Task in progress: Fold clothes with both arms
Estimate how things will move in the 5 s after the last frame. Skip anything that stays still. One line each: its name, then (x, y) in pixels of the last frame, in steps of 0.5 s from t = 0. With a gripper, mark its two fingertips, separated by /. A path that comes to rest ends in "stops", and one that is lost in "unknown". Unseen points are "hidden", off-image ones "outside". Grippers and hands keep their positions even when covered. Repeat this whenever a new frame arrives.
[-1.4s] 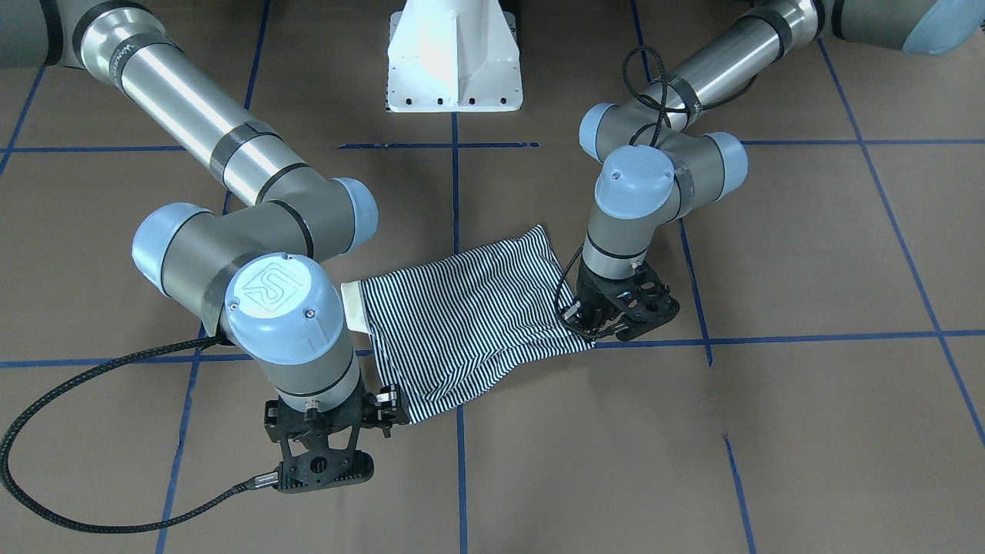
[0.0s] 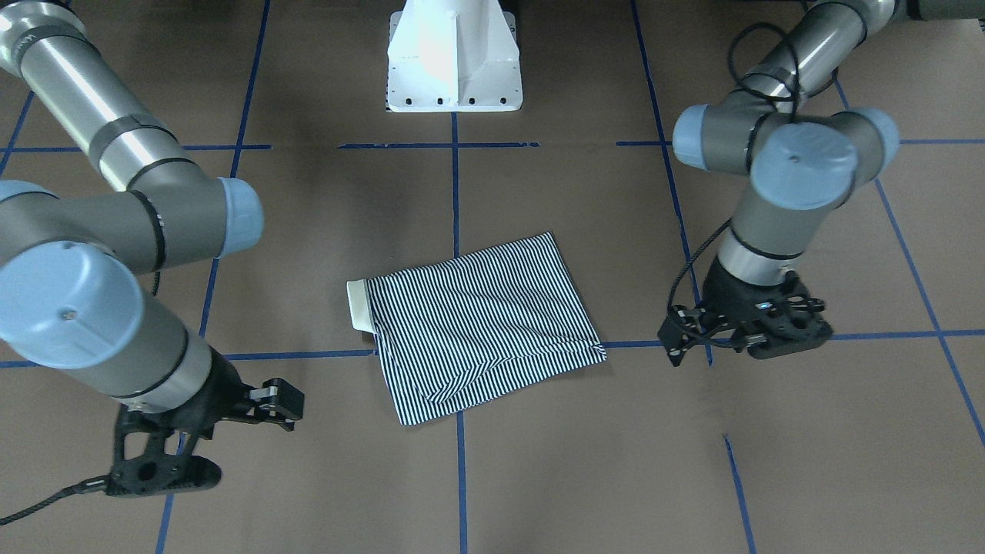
robot's left gripper: (731, 350)/(674, 362) (932, 303)/(864, 300) outside outside outside outside outside outside outside stops
robot's right gripper: (295, 427)/(220, 436) (60, 363)/outside outside outside outside outside outside outside stops

